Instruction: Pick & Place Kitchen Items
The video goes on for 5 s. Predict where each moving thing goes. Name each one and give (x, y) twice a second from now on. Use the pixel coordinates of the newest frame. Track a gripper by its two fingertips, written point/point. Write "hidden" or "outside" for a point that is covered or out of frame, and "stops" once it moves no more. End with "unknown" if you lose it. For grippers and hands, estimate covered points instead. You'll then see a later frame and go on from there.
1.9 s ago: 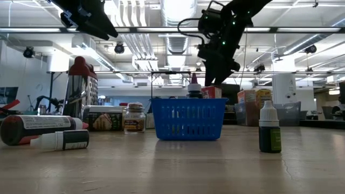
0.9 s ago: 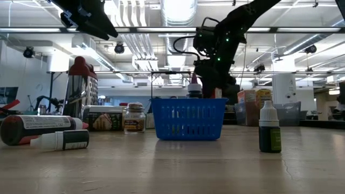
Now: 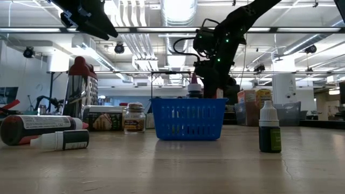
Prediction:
red carton box: (213, 106) (213, 101) (219, 84) (243, 69) (262, 63) (272, 67) (278, 75) (279, 92) (281, 107) stops
robot's right gripper: (205, 103)/(211, 103) (205, 97)/(211, 98) (216, 78)/(221, 80) (239, 61)/(245, 62) (257, 60)/(265, 59) (266, 62)/(275, 61) (273, 72)/(283, 70) (271, 88)/(281, 86) (272, 93)/(281, 92) (270, 93)/(282, 91) (270, 78)/(280, 77)

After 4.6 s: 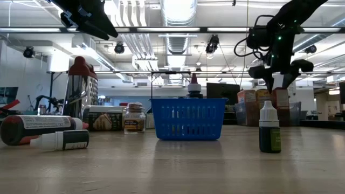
robot's right gripper: (270, 93)/(283, 91) (269, 72)/(279, 72) (257, 42)/(263, 43) (243, 26)/(246, 28) (242, 9)/(242, 15) outside/(254, 2) (276, 14)/(266, 26) (283, 57)/(274, 63) (281, 73)/(268, 79) (271, 98)/(261, 100) (269, 113)/(261, 115)

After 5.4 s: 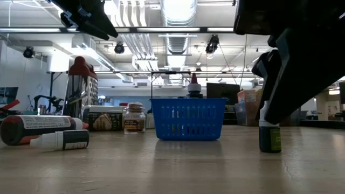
small dropper bottle with green label: (270, 128) (267, 127) (265, 127) (256, 112) (223, 81) (185, 69) (174, 72) (173, 77) (172, 82) (170, 87) (169, 87)
robot's right gripper: (268, 119)/(260, 120) (264, 121)/(261, 122) (264, 121)/(260, 121) (261, 110)/(257, 112) (216, 70)/(215, 74) (186, 66)/(186, 68) (174, 69)/(174, 71) (171, 70)/(170, 71) (169, 73)/(168, 74) (170, 84)/(169, 85) (167, 83)/(166, 84)

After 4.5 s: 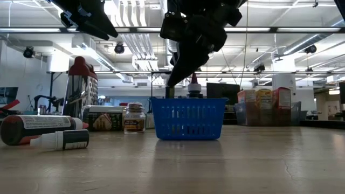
blue plastic basket: (188, 119) (188, 119) (188, 119) (188, 119) (182, 119) (176, 119) (172, 119) stops
robot's right gripper: (170, 84)/(169, 85) (167, 83)/(166, 84) (174, 90)/(173, 91) (166, 82)/(166, 84) (164, 95)/(163, 96) (164, 105)/(163, 105) (170, 108)/(169, 109) (171, 107)/(170, 108) (177, 109)/(175, 111) (178, 111)/(176, 112) (180, 111)/(176, 113)

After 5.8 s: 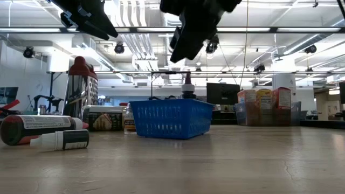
blue plastic basket: (172, 119) (172, 119) (172, 119) (172, 119) (176, 119) (181, 119) (185, 119) stops
robot's right gripper: (176, 57)/(175, 60) (172, 73)/(172, 73) (161, 69)/(161, 70) (158, 95)/(161, 96) (158, 97)/(160, 97) (191, 114)/(191, 113) (205, 112)/(202, 111) (191, 70)/(192, 70) (199, 67)/(203, 68) (194, 73)/(198, 77) (188, 86)/(193, 88)

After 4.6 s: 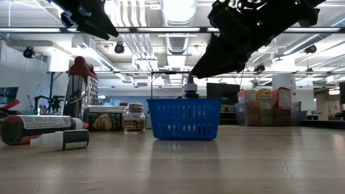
dark squeeze bottle with purple nozzle: (190, 105) (190, 105) (189, 99) (187, 94) (186, 91) (189, 97) (192, 103) (194, 107) stops
robot's right gripper: (192, 74)/(197, 78) (188, 87)/(193, 89) (188, 89)/(192, 91) (188, 89)/(191, 90) (186, 63)/(189, 67) (197, 60)/(200, 62) (193, 89)/(196, 90) (191, 98)/(195, 98) (190, 88)/(196, 89) (207, 61)/(207, 62) (206, 57)/(204, 61)

